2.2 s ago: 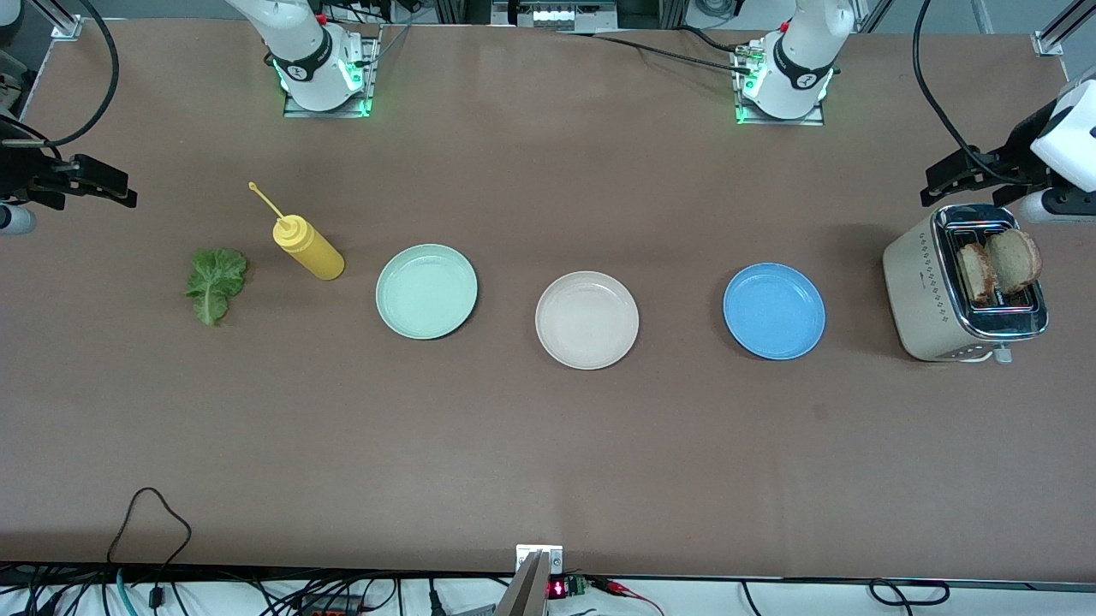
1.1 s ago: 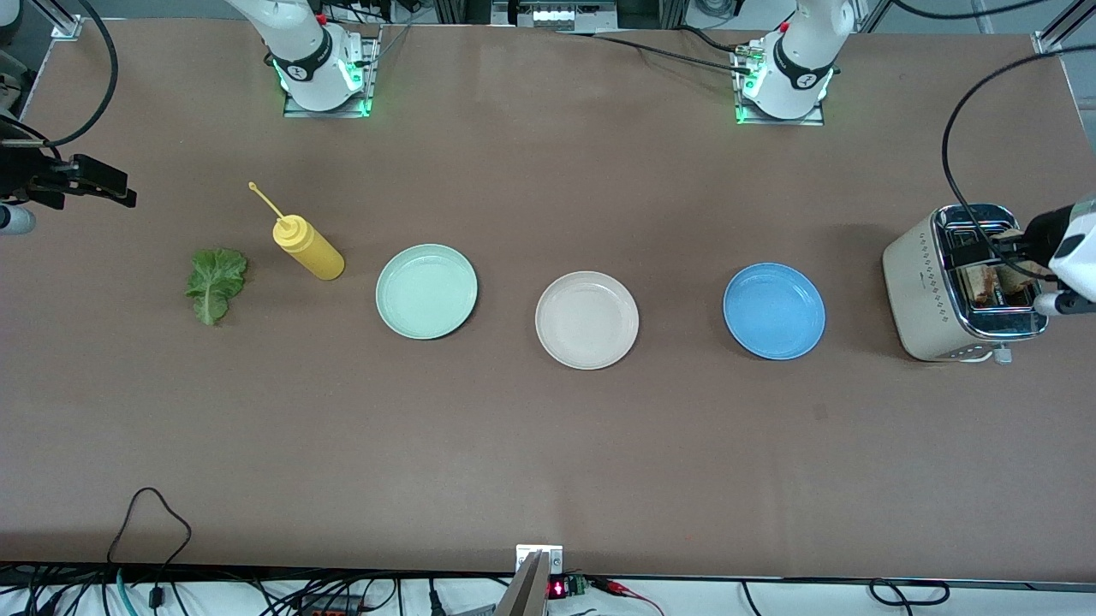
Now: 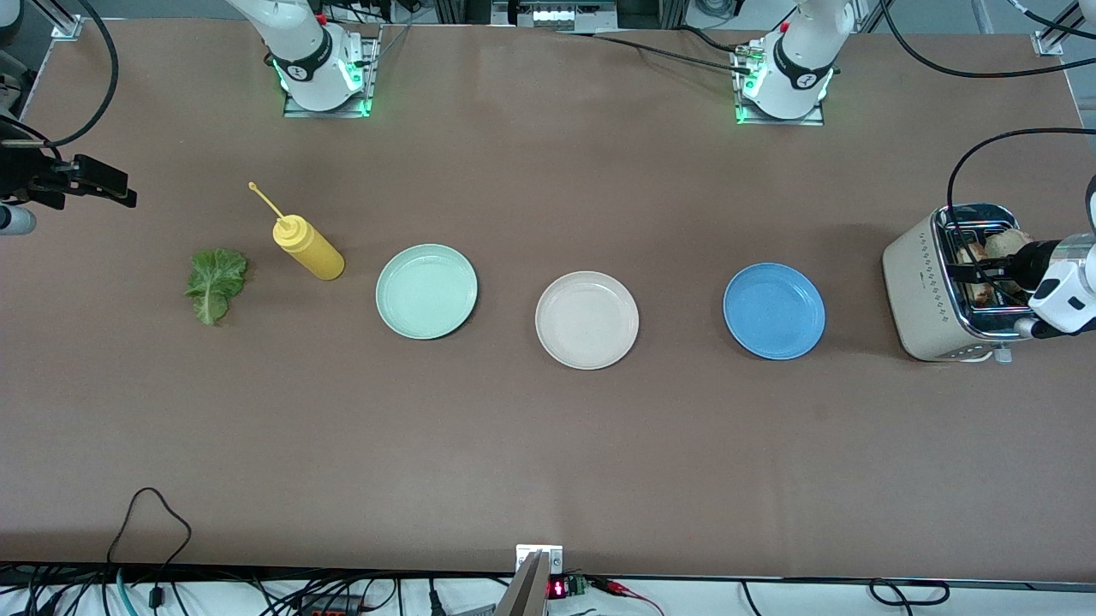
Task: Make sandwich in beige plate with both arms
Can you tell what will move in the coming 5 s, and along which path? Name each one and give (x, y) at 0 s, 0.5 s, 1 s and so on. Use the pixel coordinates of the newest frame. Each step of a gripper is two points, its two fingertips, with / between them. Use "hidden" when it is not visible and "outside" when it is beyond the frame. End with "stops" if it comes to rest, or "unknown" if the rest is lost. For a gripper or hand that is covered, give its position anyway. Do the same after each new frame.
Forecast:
bread slice: (973, 274) (980, 272) (949, 268) (799, 258) (644, 255) (617, 270) (589, 284) (571, 297) (575, 304) (586, 307) (592, 309)
robot's left gripper: (949, 271)/(979, 266) (966, 265)/(972, 264) (987, 252)/(994, 252) (807, 221)/(813, 223) (605, 227)/(610, 228) (576, 257)/(580, 258) (573, 271)/(576, 272) (581, 283)/(585, 285) (581, 290)/(595, 295) (585, 309)/(622, 321) (627, 319)/(671, 340)
robot's right gripper: (65, 203)/(131, 201) (66, 203)/(132, 201) (66, 204)/(132, 202) (66, 204)/(132, 202) (67, 204)/(132, 202) (67, 204)/(133, 202) (81, 213)/(145, 211) (105, 225)/(167, 221) (120, 233)/(179, 229) (138, 229)/(196, 222) (160, 227)/(215, 215)

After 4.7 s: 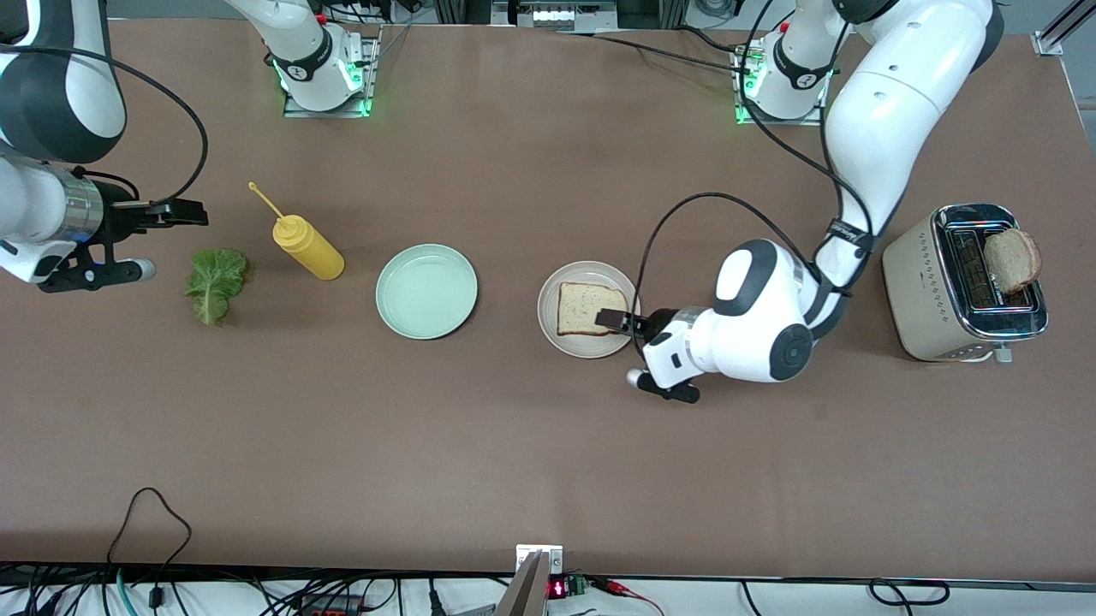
robot's left gripper: (596, 317)/(635, 331) (649, 316)/(696, 339) (784, 318)/(843, 333) (915, 316)/(985, 316) (938, 259)/(1010, 258) (935, 254)/(1004, 251) (934, 249)/(1003, 246) (934, 249)/(1003, 246) (933, 249)/(1002, 246) (937, 250)/(1006, 247) (944, 248)/(1014, 244)
robot's right gripper: (145, 227)/(202, 219) (166, 230)/(218, 212) (171, 244)/(215, 213) (203, 251)/(233, 210) (210, 247)/(229, 202) (223, 250)/(234, 203) (256, 259)/(263, 213) (278, 263)/(282, 219) (286, 271)/(288, 226) (301, 275)/(303, 230) (313, 278)/(314, 234)

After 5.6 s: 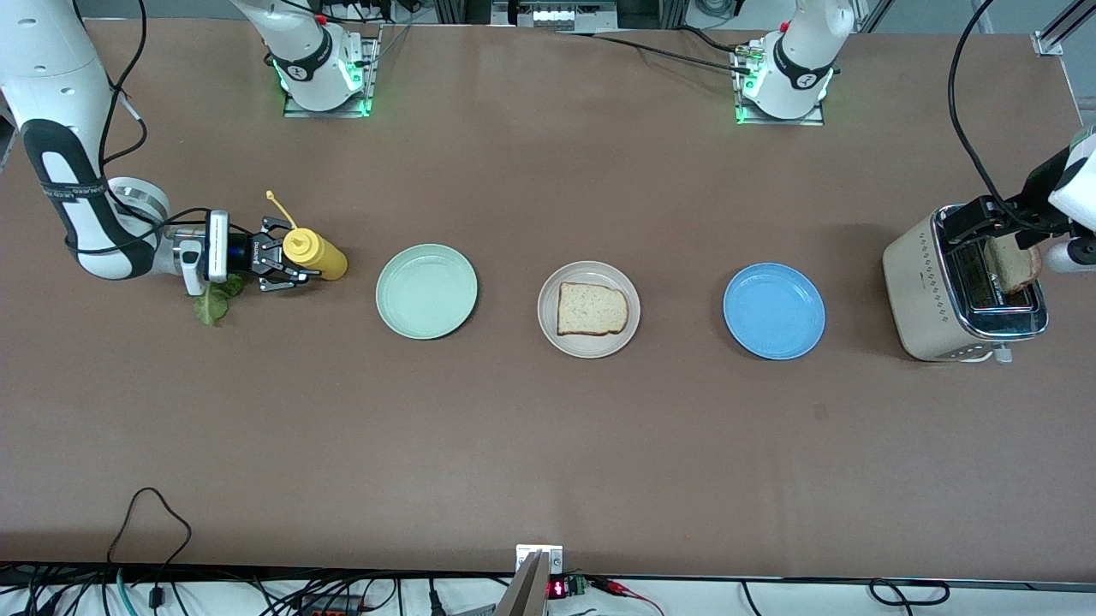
yellow mustard bottle: (315, 253) (323, 262) (322, 267) (353, 273) (385, 279) (440, 266) (498, 251) (513, 258) (508, 266) (456, 276) (370, 271)
robot's right gripper: (321, 270)/(322, 242) (330, 279)/(330, 252) (329, 284)/(329, 258) (320, 281)/(321, 253) (370, 291)/(377, 262) (423, 272)/(436, 245) (481, 262)/(492, 238) (502, 271)/(510, 247) (502, 274)/(511, 251) (439, 290)/(448, 265) (344, 291)/(349, 266)

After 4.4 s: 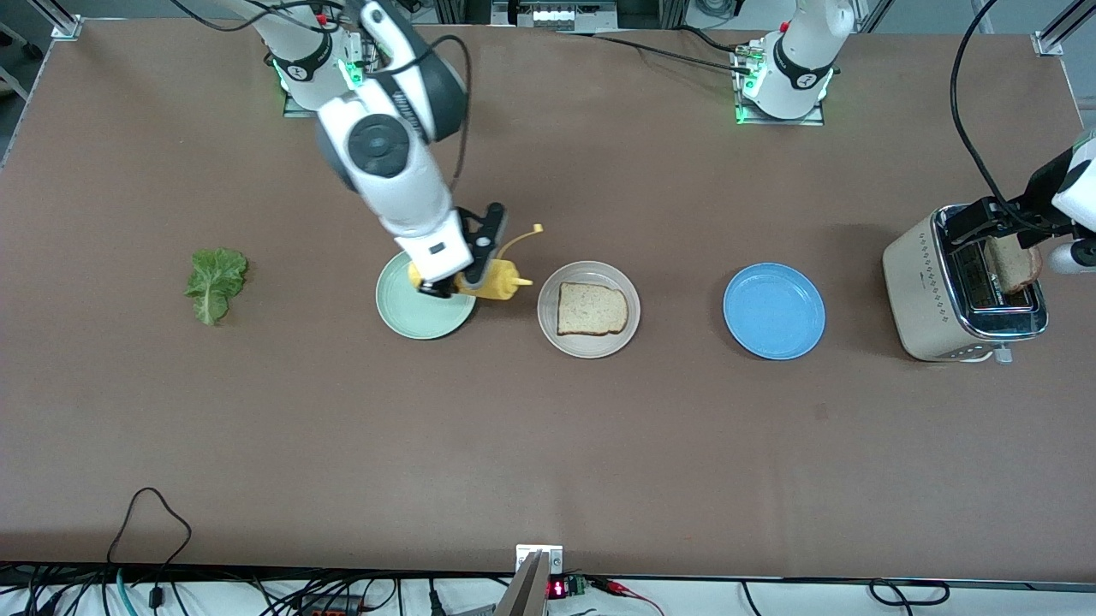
yellow mustard bottle: (468, 277) (381, 272) (311, 268) (301, 259) (307, 257) (311, 258) (310, 258) stops
robot's right gripper: (450, 290)/(460, 265) (356, 291)/(361, 266) (301, 288)/(302, 263) (292, 269)/(293, 247) (312, 274)/(312, 252) (317, 274)/(319, 253) (315, 273)/(317, 252) (307, 277)/(310, 249) (296, 285)/(302, 243) (273, 281)/(281, 240) (222, 280)/(232, 237)

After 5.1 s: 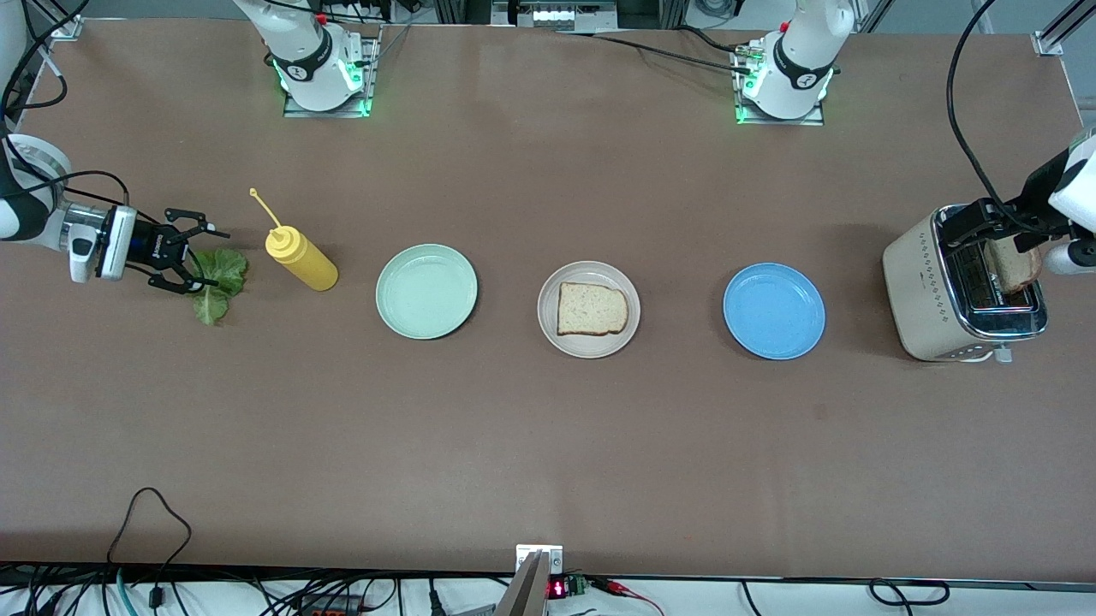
green lettuce leaf: (216, 282) (216, 282) (216, 282) (216, 282) (216, 282) (216, 282) (216, 282) (194, 268) (170, 251) (159, 231) (283, 224)
robot's right gripper: (218, 281)/(229, 238) (200, 280)/(214, 250) (183, 280)/(211, 266) (171, 289)/(216, 291) (156, 310)/(202, 311) (177, 310)/(219, 311) (192, 312)/(215, 312) (191, 315)/(194, 315) (158, 297)/(161, 297) (147, 279)/(150, 278) (255, 275)/(258, 275)

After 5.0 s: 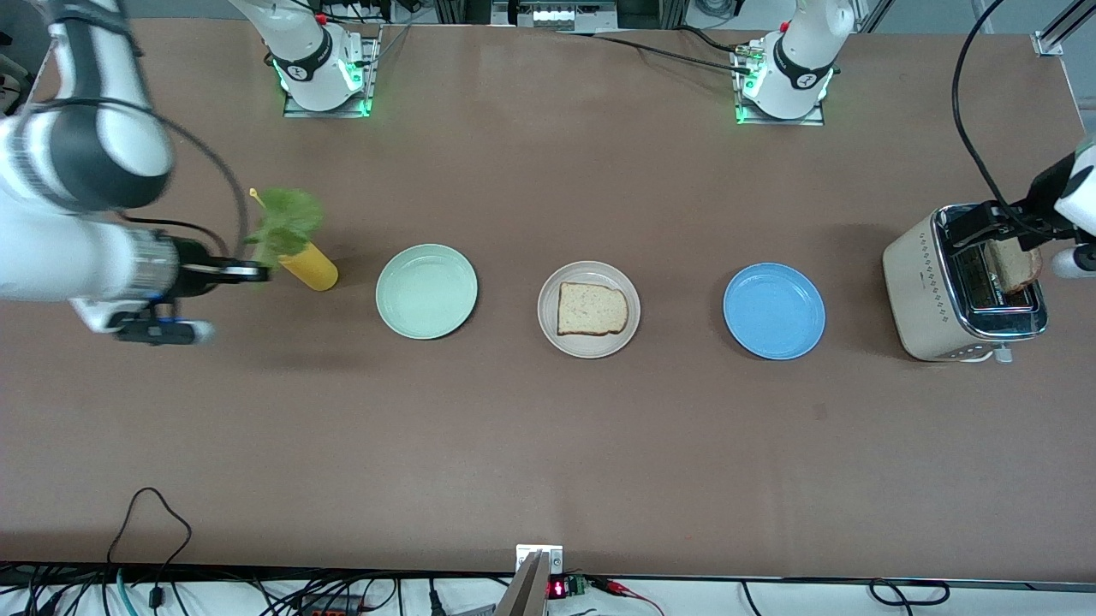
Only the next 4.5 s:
bread slice: (1012, 262) (1012, 262) (1012, 262) (1012, 262) (1012, 262) (1035, 243) (1059, 223) (992, 213) (866, 241) (726, 264)
green lettuce leaf: (286, 224) (436, 241) (494, 259) (550, 278) (606, 296) (607, 304) stops
robot's left gripper: (949, 250)/(1017, 245) (1033, 260)/(1094, 253) (1029, 263)/(1080, 258) (1010, 260)/(1054, 257) (1003, 262)/(1025, 261) (1023, 254)/(1029, 254) (1093, 213)/outside (1018, 202)/(1024, 205) (893, 237)/(897, 240) (726, 262)/(730, 265)
robot's right gripper: (260, 275)/(263, 275) (398, 279)/(401, 280) (497, 302)/(499, 304) (560, 306)/(561, 308) (569, 304)/(570, 307) (568, 311)/(570, 315) (566, 309)/(572, 321) (560, 299)/(578, 336) (471, 297)/(502, 334) (319, 281)/(367, 293)

